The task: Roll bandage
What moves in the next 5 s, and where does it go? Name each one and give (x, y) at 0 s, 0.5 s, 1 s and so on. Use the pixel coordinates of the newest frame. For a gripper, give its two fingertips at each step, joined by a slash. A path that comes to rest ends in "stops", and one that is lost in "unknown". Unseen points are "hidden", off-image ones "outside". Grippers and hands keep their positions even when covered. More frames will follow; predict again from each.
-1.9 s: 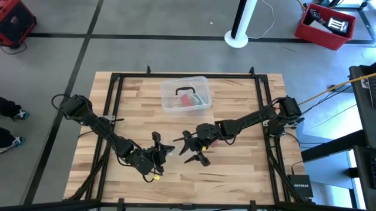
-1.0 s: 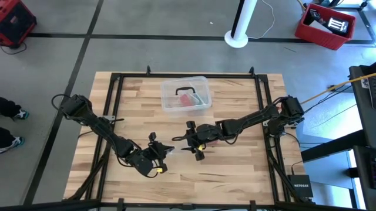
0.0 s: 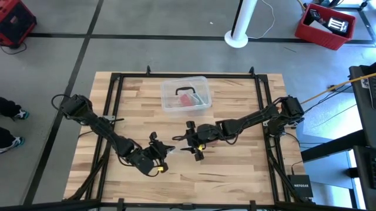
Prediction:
robot's right gripper: (181, 149)/(179, 141) (181, 145)/(180, 136) (181, 142)/(181, 141) (183, 145)/(183, 144) (182, 145)/(182, 145) (182, 145)/(182, 145) (181, 145)/(181, 144) (181, 147)/(180, 142) (177, 145)/(176, 139) (172, 145)/(171, 142) (172, 145)/(171, 143)

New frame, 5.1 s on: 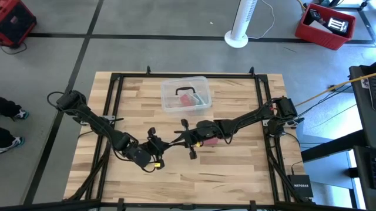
white gauze bandage: (174, 144) (174, 144) (174, 144) (173, 144) (173, 143) (174, 142) (174, 139) (174, 137) (175, 135) stops
robot's left gripper: (173, 144)/(173, 144) (172, 143)/(172, 143) (172, 141)/(172, 143) (174, 142)/(175, 148) (174, 140)/(175, 146) (173, 141)/(174, 143) (174, 138)/(174, 138) (173, 136)/(173, 136) (173, 141)/(174, 145) (177, 138)/(178, 143) (178, 140)/(178, 140)
robot's right gripper: (172, 145)/(171, 144) (175, 144)/(174, 143) (175, 145)/(175, 143) (175, 145)/(174, 143) (175, 144)/(174, 142) (174, 144)/(174, 142) (174, 142)/(174, 141) (183, 144)/(182, 143) (180, 143)/(180, 142) stops

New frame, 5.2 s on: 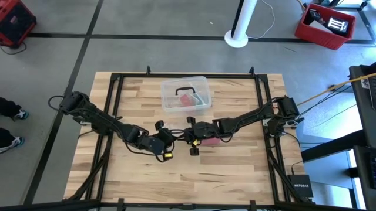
robot's left gripper: (178, 138)/(178, 138) (171, 135)/(171, 135) (173, 137)/(173, 137) (173, 141)/(173, 141) (173, 143)/(173, 143) (173, 144)/(173, 144) (174, 144)/(174, 144) (176, 143)/(176, 143) (175, 142)/(175, 142) stops
robot's right gripper: (179, 141)/(179, 139) (189, 140)/(188, 139) (187, 138)/(186, 134) (189, 142)/(187, 133) (190, 150)/(187, 141) (189, 150)/(186, 140) (194, 161)/(189, 151) (183, 154)/(181, 143) (183, 149)/(182, 139) (183, 150)/(182, 140) (188, 148)/(186, 138)

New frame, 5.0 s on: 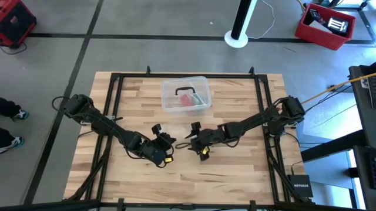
robot's right gripper: (188, 148)/(186, 138) (184, 149)/(182, 139) (183, 151)/(180, 140) (181, 151)/(179, 141) (182, 151)/(181, 141) (183, 151)/(181, 141) stops

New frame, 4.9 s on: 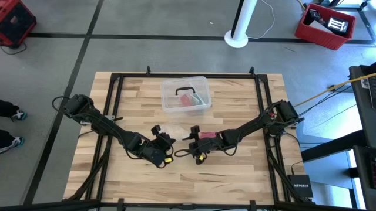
white gauze bandage: (176, 134) (177, 134) (178, 134) (179, 135) (179, 136) (179, 137) (179, 137) (179, 138) (179, 141) (178, 143) (176, 147)
robot's left gripper: (176, 140)/(176, 140) (177, 141)/(177, 141) (179, 140)/(179, 140) (179, 141)/(180, 143) (179, 143)/(182, 147) (178, 140)/(181, 143) (178, 142)/(180, 144) (175, 135)/(175, 135) (180, 143)/(180, 143) (181, 143)/(182, 145) (178, 144)/(180, 149)
robot's right gripper: (184, 150)/(183, 140) (183, 148)/(182, 138) (183, 148)/(182, 142) (184, 146)/(184, 145) (181, 145)/(181, 145) (181, 145)/(181, 145) (181, 145)/(181, 145) (182, 148)/(182, 148) stops

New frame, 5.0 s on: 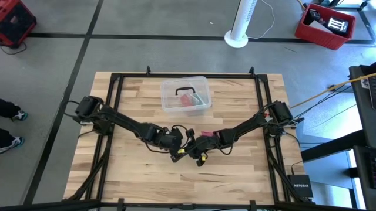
robot's left gripper: (178, 144)/(180, 149) (178, 148)/(180, 152) (177, 144)/(177, 144) (181, 142)/(181, 142) (182, 141)/(182, 141) stops
robot's right gripper: (181, 149)/(181, 149) (182, 149)/(182, 149) (181, 149)/(181, 149) (183, 151)/(183, 151) (183, 152)/(183, 151) (182, 152)/(182, 151) (182, 153)/(182, 151) (186, 154)/(184, 148) (182, 143)/(181, 139) (182, 142)/(182, 142) (181, 137)/(181, 137)

